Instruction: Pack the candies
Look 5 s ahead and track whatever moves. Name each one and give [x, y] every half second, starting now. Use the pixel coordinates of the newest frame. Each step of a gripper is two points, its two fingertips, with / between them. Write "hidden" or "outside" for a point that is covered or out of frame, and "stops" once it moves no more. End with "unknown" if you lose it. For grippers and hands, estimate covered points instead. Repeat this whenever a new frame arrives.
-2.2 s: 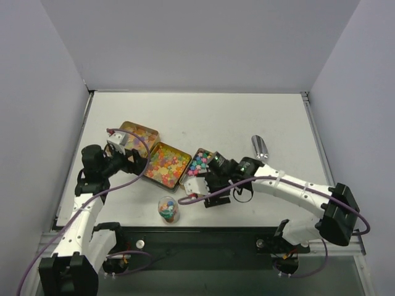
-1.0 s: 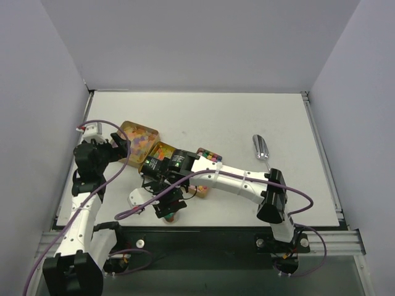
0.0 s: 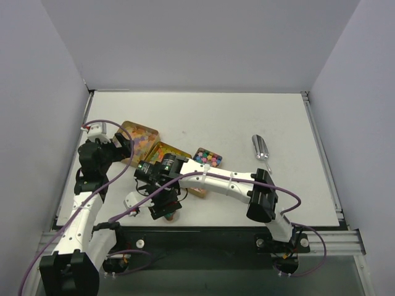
clear candy jar: [169, 210] [173, 210] hidden hidden [236, 189] [237, 191] [237, 192] [237, 192] [235, 198] [236, 201] [238, 202]
red jar lid: [167, 207] hidden hidden hidden [238, 183] [240, 184] [241, 184] [241, 184] [239, 190] [241, 194] [242, 196]
narrow tin of star candies: [202, 172] [202, 172] [202, 172] [202, 172] [204, 173] [210, 174] [212, 176] [212, 176] [211, 172] stops
robot's left gripper: [114, 144]/[133, 141] [111, 142]/[130, 137] [117, 135]/[136, 133] [167, 157]/[179, 168] [200, 190]/[210, 208] [222, 185]/[231, 204] [219, 190]/[225, 211] [220, 203]/[226, 224] [220, 193]/[229, 212] [236, 194]/[245, 212] [233, 195]/[242, 212]
robot's right gripper: [171, 211]/[164, 199] [174, 211]/[167, 198] [201, 210]/[194, 197] [232, 196]/[228, 183] [241, 191]/[240, 178] [241, 194]/[243, 180] [241, 194]/[243, 181] [241, 193]/[244, 180] [240, 198]/[243, 183] [244, 203]/[247, 188] [252, 200]/[254, 180]

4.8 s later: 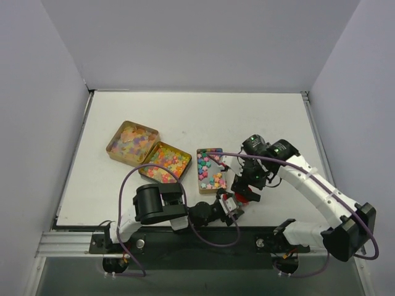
robot's right gripper: [248, 200]/[253, 182] [246, 200]/[244, 181] [243, 209]/[237, 190] [262, 222]/[258, 202] [244, 204]/[239, 184] [241, 210]/[234, 191] [249, 216]/[243, 196] [247, 210]/[242, 191] [241, 210]/[234, 191] [242, 211]/[236, 191] [247, 210]/[243, 190]

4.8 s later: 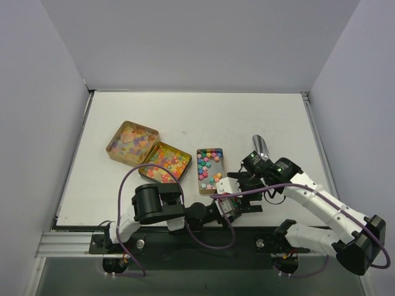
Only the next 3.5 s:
robot's left gripper: [231, 196]/[240, 214] [232, 196]/[240, 214] [232, 197]/[240, 214] [232, 197]/[240, 214] [232, 196]/[240, 214] [232, 196]/[240, 214] [232, 197]/[240, 214] [221, 196]/[229, 216]
robot's right gripper: [245, 211]/[240, 191] [251, 210]/[249, 190] [246, 203]/[243, 183] [245, 205]/[236, 186] [246, 209]/[235, 192] [243, 205]/[237, 192] [239, 206]/[238, 193] [242, 204]/[246, 184]

